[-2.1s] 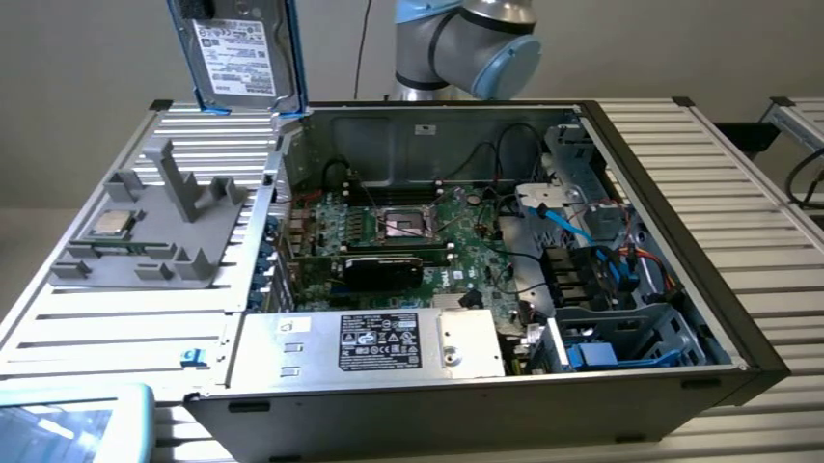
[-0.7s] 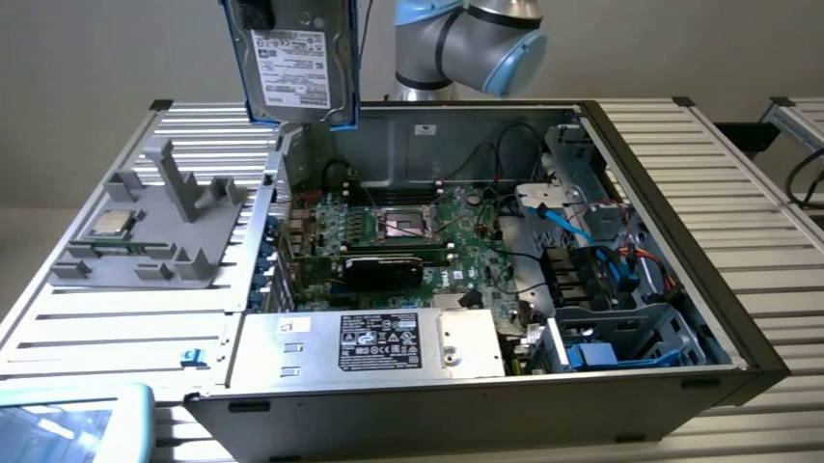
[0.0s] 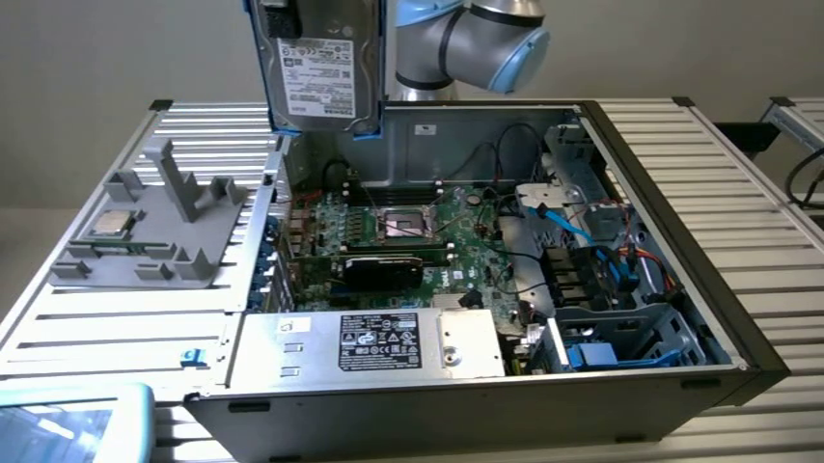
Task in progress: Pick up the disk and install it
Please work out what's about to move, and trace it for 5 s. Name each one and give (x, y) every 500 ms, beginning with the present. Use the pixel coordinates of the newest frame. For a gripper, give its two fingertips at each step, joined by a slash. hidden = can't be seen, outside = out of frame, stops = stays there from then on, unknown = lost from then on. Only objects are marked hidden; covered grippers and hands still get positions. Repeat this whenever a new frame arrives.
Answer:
hard disk in blue caddy: (322, 55) (341, 61) (362, 66) (386, 69) (410, 73) (421, 76) (429, 80) (456, 83) (483, 86) (499, 87) (516, 89)
gripper: (292, 27)/(285, 41) (312, 32)/(306, 47) (332, 38)/(327, 53) (355, 40)/(352, 56) (379, 45)/(376, 61) (391, 51)/(389, 68) (397, 52)/(396, 69) (424, 54)/(424, 71) (448, 55)/(450, 72) (468, 56)/(471, 73) (481, 57)/(485, 75)

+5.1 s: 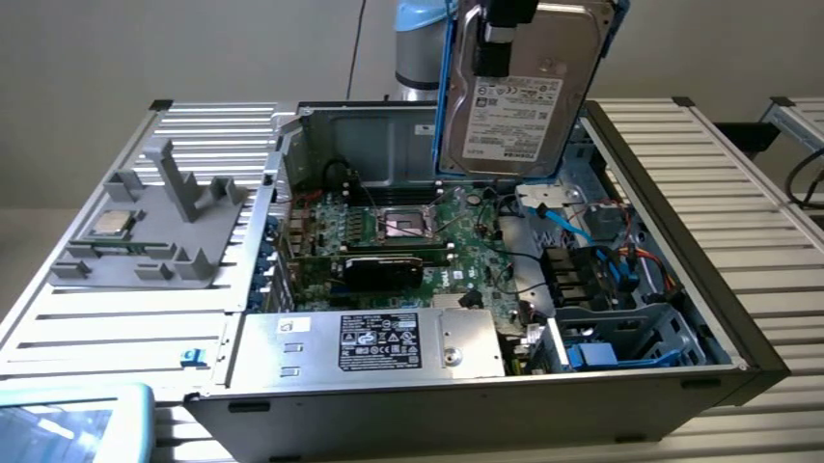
hard disk in blue caddy: (519, 89) (536, 93) (548, 102) (568, 108) (594, 112) (621, 123) (649, 133) (677, 144) (705, 155) (727, 161) (739, 163)
gripper: (484, 58)/(488, 75) (497, 62)/(503, 79) (505, 71)/(511, 89) (523, 77)/(530, 96) (550, 80)/(560, 100) (576, 89)/(588, 110) (602, 100)/(617, 123) (633, 108)/(652, 133) (666, 116)/(688, 142) (687, 121)/(712, 148) (702, 123)/(729, 150)

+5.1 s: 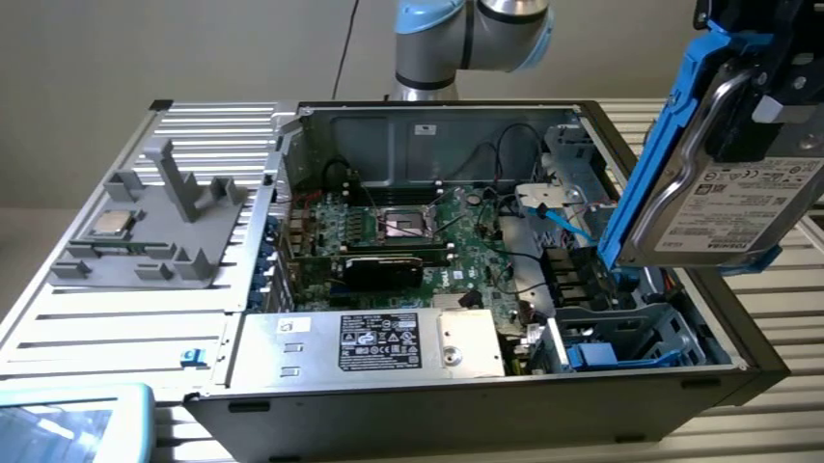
hard disk in blue caddy: (742, 163) (743, 167) (743, 169) (740, 172) (739, 172) (739, 172) (735, 176) (725, 185) (716, 196) (708, 210) (702, 222)
gripper: (704, 124)/(731, 152) (708, 128)/(736, 156) (705, 132)/(734, 160) (702, 134)/(730, 162) (701, 134)/(730, 162) (701, 134)/(730, 162) (701, 135)/(729, 163) (692, 145)/(718, 173) (684, 154)/(709, 183) (678, 170)/(702, 200) (673, 183)/(696, 213)

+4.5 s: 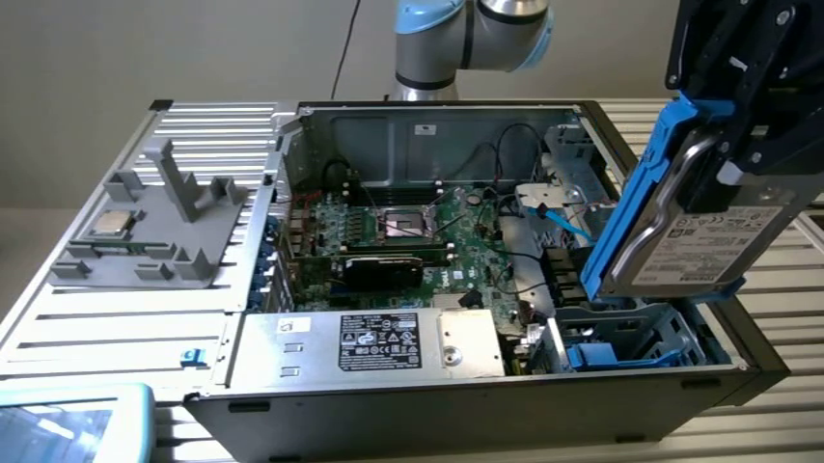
hard disk in blue caddy: (708, 210) (702, 222) (695, 233) (688, 244) (681, 253) (675, 260) (672, 262) (669, 263) (667, 264) stops
gripper: (678, 170)/(702, 200) (673, 183)/(696, 213) (668, 195)/(690, 225) (663, 206)/(684, 236) (658, 216)/(678, 246) (652, 225)/(671, 255) (650, 226)/(669, 256) (646, 225)/(665, 254) (645, 226)/(663, 256) (641, 232)/(658, 261) (638, 236)/(655, 265)

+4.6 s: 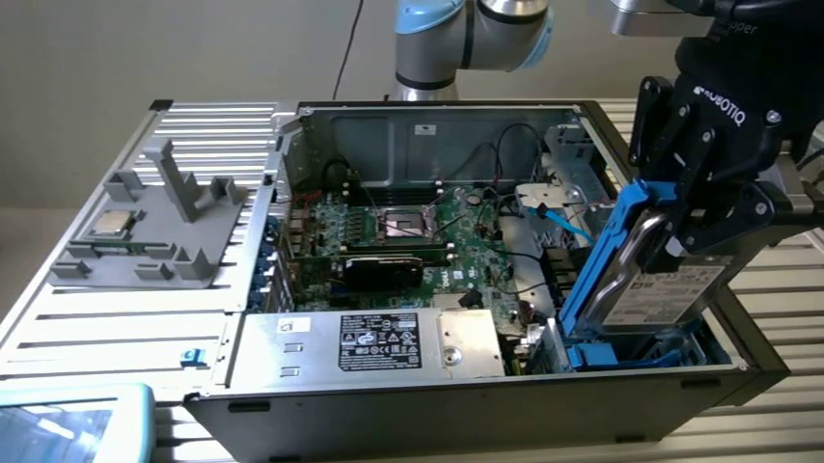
gripper: (640, 233)/(658, 262) (638, 237)/(655, 266) (635, 236)/(651, 265) (633, 237)/(650, 266) (632, 240)/(648, 269) stops

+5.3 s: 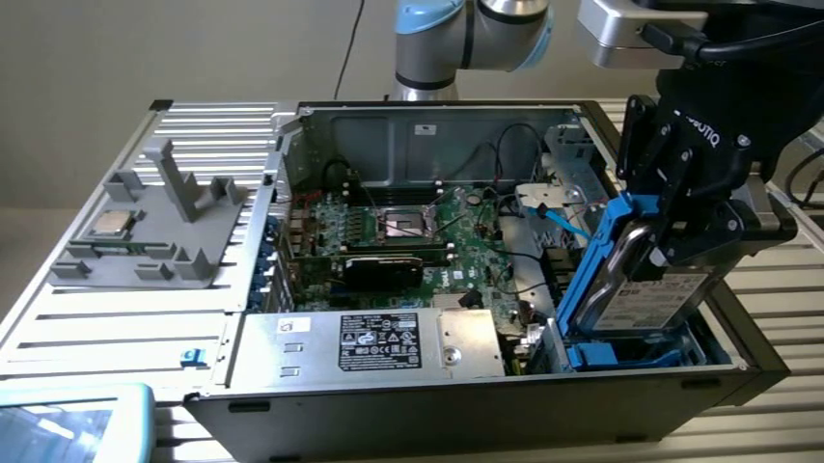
hard disk in blue caddy: (650, 273) (648, 274) (647, 275) (645, 277) (644, 279) (643, 280) (642, 280) (642, 280) (628, 310) (614, 339) (603, 363)
gripper: (627, 243)/(643, 271) (626, 244)/(641, 272) (624, 247)/(639, 275) (622, 249)/(637, 277) (621, 251)/(636, 279) (619, 252)/(634, 281) (619, 253)/(634, 281) (619, 253)/(634, 281) (618, 250)/(636, 284) stops

